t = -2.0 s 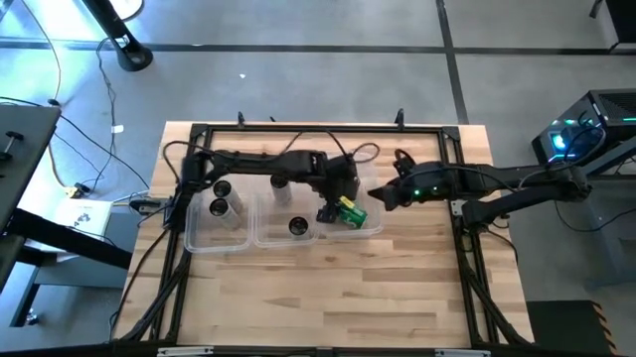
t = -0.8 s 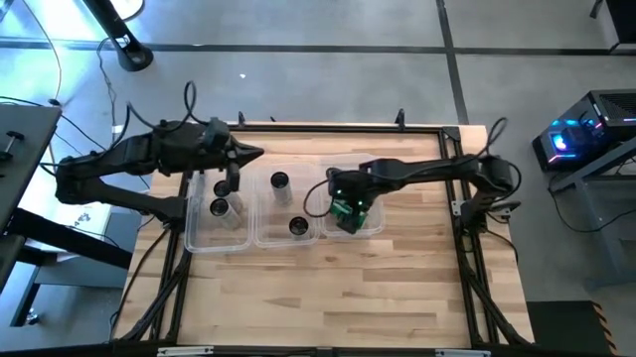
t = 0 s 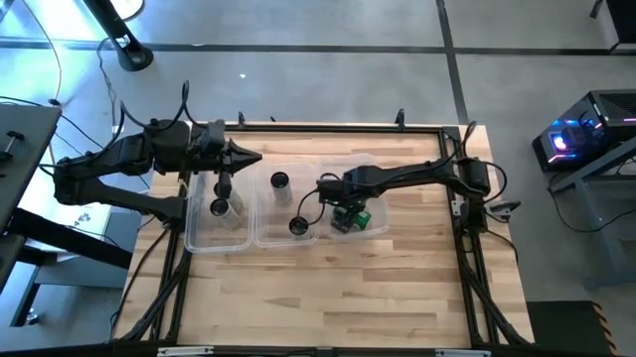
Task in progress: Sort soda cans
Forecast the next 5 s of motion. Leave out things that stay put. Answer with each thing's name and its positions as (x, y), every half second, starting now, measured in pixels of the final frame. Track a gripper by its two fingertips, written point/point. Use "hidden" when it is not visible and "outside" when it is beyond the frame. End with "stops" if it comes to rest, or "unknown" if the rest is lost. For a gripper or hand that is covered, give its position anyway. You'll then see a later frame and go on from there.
robot's left gripper: (262, 157)/(262, 157) (262, 154)/(262, 154) (262, 154)/(262, 154) (262, 154)/(262, 154) (262, 154)/(262, 154) (262, 153)/(262, 153) (254, 142)/(254, 142) stops
robot's right gripper: (344, 219)/(355, 203) (353, 222)/(361, 205) (351, 226)/(355, 208) (350, 225)/(352, 206) (346, 223)/(352, 205) (343, 220)/(349, 206) (346, 210)/(348, 207) (353, 197)/(353, 197) (361, 215)/(362, 205) (348, 220)/(354, 205) (347, 222)/(353, 207)

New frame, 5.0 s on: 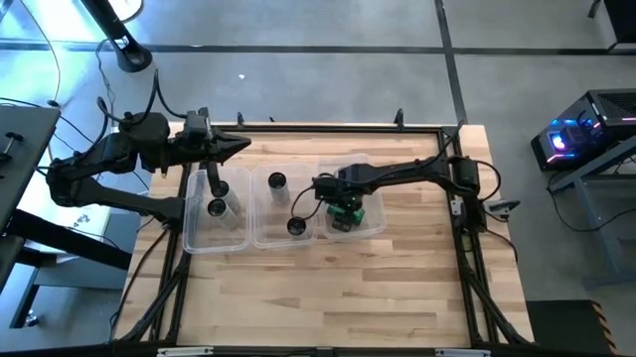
robot's right gripper: (347, 222)/(353, 207) (344, 225)/(350, 210) (349, 215)/(356, 200) (334, 187)/(346, 175) (337, 183)/(348, 170) (337, 183)/(349, 170) (334, 181)/(346, 169) (337, 182)/(351, 171) (336, 186)/(350, 176) (337, 186)/(348, 178) (342, 175)/(353, 166)

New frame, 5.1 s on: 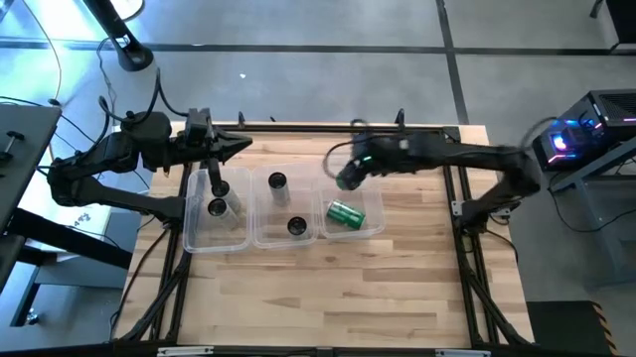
green soda can: (346, 214) (348, 211) (348, 211) (348, 211) (348, 211) (348, 211) (348, 211) (347, 207) (348, 198) (346, 178) (335, 170)
green soda can: (351, 176) (402, 146) (425, 154) (423, 150) (421, 146) stops
robot's left gripper: (253, 140)/(253, 140) (257, 132)/(257, 132) (264, 140)/(264, 140) (264, 141)/(264, 141) (271, 144)/(271, 144) (277, 146)/(277, 146) (274, 149)/(274, 149) (268, 148)/(268, 148) (265, 135)/(265, 135) (271, 127)/(275, 144) (305, 134)/(309, 161)
robot's right gripper: (346, 168)/(357, 160) (398, 130)/(402, 128) (378, 140)/(378, 140) (411, 162)/(411, 162) (377, 145)/(377, 145) (337, 206)/(339, 200) (339, 218)/(344, 198) (343, 220)/(351, 203) (346, 214)/(352, 199) (343, 191)/(348, 173) (324, 180)/(329, 160)

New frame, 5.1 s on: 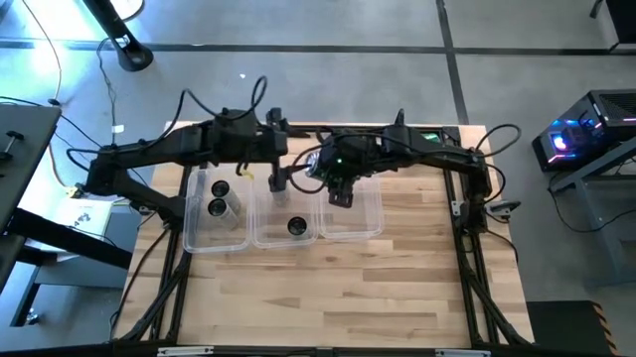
green soda can: (333, 169) (329, 168) (324, 168) (320, 168) (318, 168) (317, 165) (290, 140) (275, 121) (277, 117) (280, 120) (294, 124)
robot's left gripper: (310, 139)/(312, 166) (299, 138)/(301, 166) (312, 141)/(315, 168) (314, 151)/(314, 178) (314, 153)/(313, 180) (309, 148)/(310, 173) (276, 125)/(282, 149) (259, 109)/(259, 133) (265, 106)/(263, 131) (251, 99)/(253, 124) (273, 106)/(273, 131)
robot's right gripper: (326, 182)/(330, 162) (329, 175)/(333, 155) (321, 177)/(326, 156) (318, 183)/(320, 161) (315, 183)/(318, 161) (313, 178)/(318, 151) (336, 155)/(346, 128) (308, 145)/(313, 116) (305, 141)/(310, 112) (314, 131)/(323, 100) (309, 139)/(315, 109)

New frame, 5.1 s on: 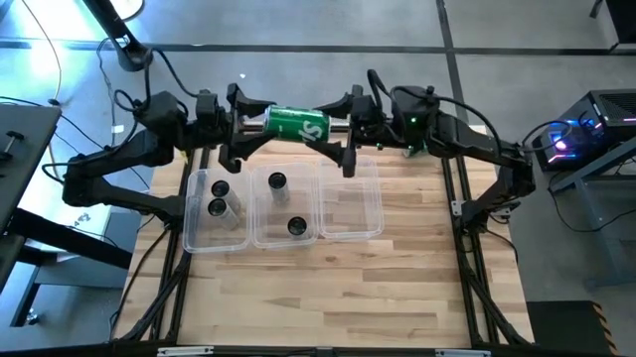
green soda can: (297, 125) (316, 139) (335, 152) (348, 167) (349, 179) (347, 184) stops
robot's left gripper: (276, 109)/(274, 134) (283, 109)/(281, 134) (270, 103)/(280, 130) (286, 147)/(293, 166) (285, 160)/(288, 178) (277, 153)/(281, 173) (277, 153)/(280, 173) (266, 140)/(269, 160) (279, 155)/(279, 176) (281, 153)/(283, 174) (284, 145)/(294, 160)
robot's right gripper: (308, 139)/(313, 110) (307, 138)/(310, 115) (333, 138)/(339, 117) (355, 179)/(364, 163) (346, 193)/(353, 178) (343, 193)/(351, 175) (348, 191)/(356, 173) (353, 178)/(364, 159) (382, 133)/(402, 121) (413, 154)/(424, 139) (417, 154)/(421, 136)

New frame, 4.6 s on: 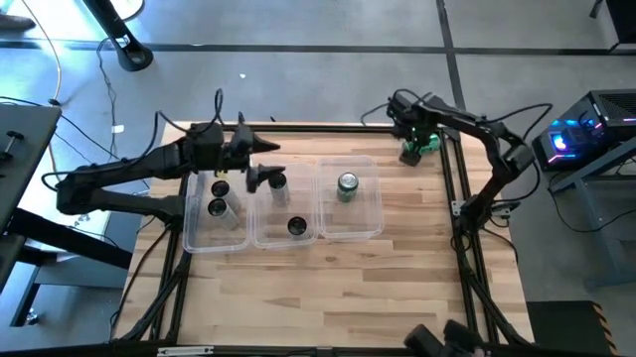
green soda can: (422, 145) (422, 146) (417, 152) (398, 147) (357, 154) (333, 170) (331, 174) (329, 176) stops
robot's left gripper: (280, 149)/(285, 170) (285, 146)/(295, 160) (281, 141)/(288, 157) (256, 126)/(259, 147) (302, 157)/(295, 177) (326, 172)/(322, 189) (343, 182)/(341, 199) (338, 180)/(336, 195) (331, 182)/(330, 200) stops
robot's right gripper: (414, 158)/(423, 141) (419, 156)/(423, 138) (415, 167)/(421, 153) (389, 147)/(402, 141) (334, 146)/(341, 139) (322, 175)/(326, 164) (322, 177)/(325, 166) (331, 173)/(337, 159) (346, 166)/(356, 148) (327, 176)/(335, 158) (330, 180)/(336, 162)

